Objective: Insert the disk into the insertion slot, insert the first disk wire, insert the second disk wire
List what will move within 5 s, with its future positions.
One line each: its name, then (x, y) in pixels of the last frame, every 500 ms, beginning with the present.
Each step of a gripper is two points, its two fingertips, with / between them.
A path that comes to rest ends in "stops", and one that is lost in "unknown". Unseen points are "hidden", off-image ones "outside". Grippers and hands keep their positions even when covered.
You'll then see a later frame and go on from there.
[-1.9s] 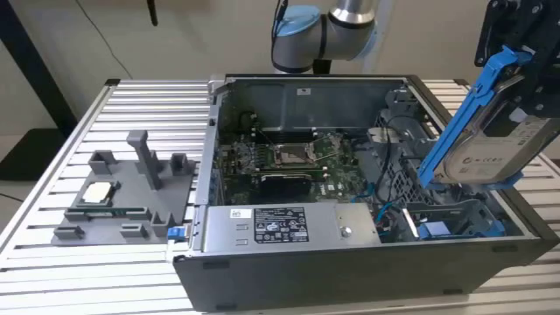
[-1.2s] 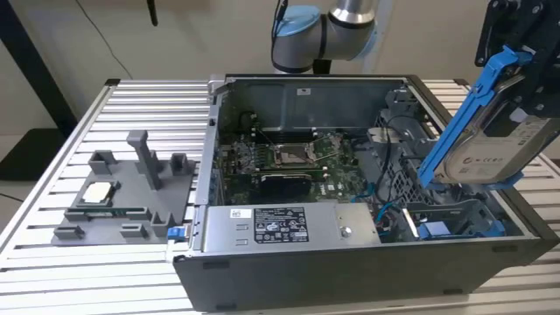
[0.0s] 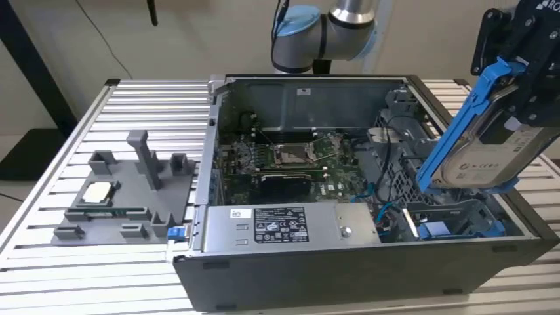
hard disk in blue caddy: (497, 131) (495, 136) (494, 139) (492, 143) (488, 149) (486, 153) (486, 158) (483, 164) (479, 170) (476, 173) (473, 176)
gripper: (475, 126)/(489, 141) (474, 130)/(488, 145) (473, 133)/(486, 148) (471, 138)/(484, 152) (468, 144)/(480, 158) (467, 147)/(480, 161) (468, 152)/(480, 167) (466, 157)/(478, 172) (463, 162)/(475, 177) (461, 165)/(472, 180) (459, 168)/(470, 182)

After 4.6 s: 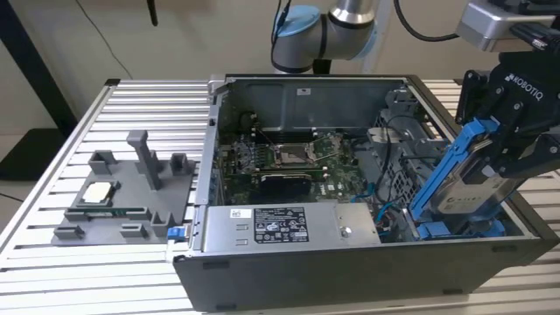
hard disk in blue caddy: (475, 174) (473, 177) (471, 179) (469, 182) (466, 184) (465, 186) (463, 188) (463, 188) (460, 193) stops
gripper: (460, 166)/(472, 181) (459, 168)/(470, 182) (457, 167)/(468, 182) (455, 171)/(465, 186) (451, 176)/(462, 191) (449, 179)/(459, 194) (448, 181)/(458, 195) (448, 181)/(458, 196) (448, 182)/(458, 197) (445, 177)/(461, 200) (445, 176)/(460, 198)

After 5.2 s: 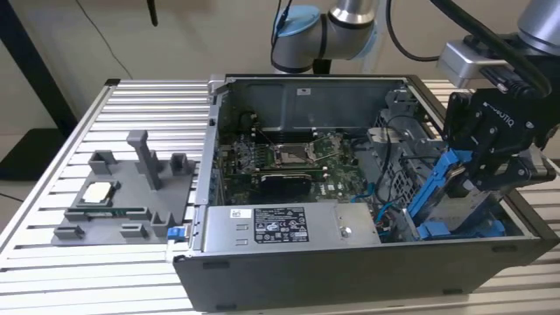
hard disk in blue caddy: (458, 194) (458, 194) (458, 193) (458, 192) (448, 216) (446, 220) stops
gripper: (445, 177)/(457, 195) (446, 179)/(455, 193) (447, 177)/(456, 191) (447, 176)/(457, 190) (446, 174)/(458, 192) (448, 171)/(461, 190) (447, 167)/(460, 186) (443, 162)/(456, 180) (441, 157)/(453, 174) (444, 152)/(457, 170) (443, 152)/(455, 169)

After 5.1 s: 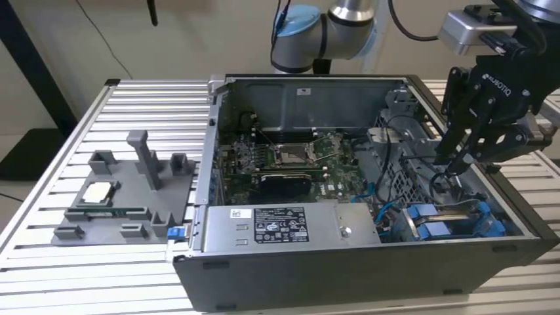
gripper: (443, 152)/(455, 169) (442, 152)/(453, 169) (439, 150)/(450, 167) (439, 152)/(446, 163) (440, 153)/(444, 161) (442, 157)/(445, 162) (444, 161)/(448, 166) (446, 163)/(450, 168) (448, 167)/(452, 172) (450, 171)/(453, 176) (450, 173)/(454, 179)

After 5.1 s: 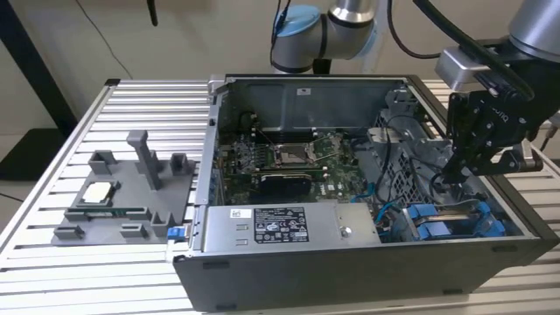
black disk wire: (429, 164) (430, 165) (431, 165) (433, 165) (435, 164) (436, 164) (438, 163) stops
gripper: (451, 174)/(454, 179) (453, 176)/(456, 182) (455, 180)/(459, 186) (459, 184)/(463, 190) (461, 189)/(465, 194) (464, 193)/(468, 198) (465, 194)/(469, 199) (465, 195)/(469, 201) stops

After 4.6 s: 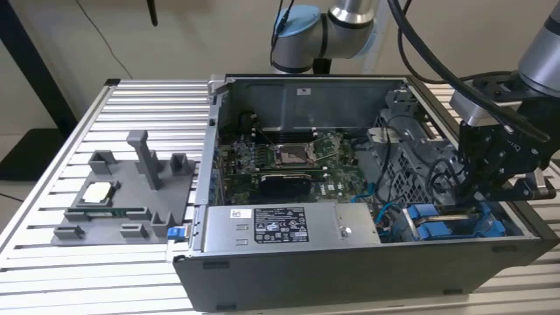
gripper: (464, 198)/(468, 204) (463, 199)/(467, 204) (463, 200)/(467, 205) (462, 202)/(466, 207) (460, 199)/(467, 209) (463, 193)/(471, 203) (468, 187)/(475, 197) (473, 180)/(480, 190) (479, 179)/(488, 189) (486, 176)/(495, 185) (493, 173)/(501, 183)

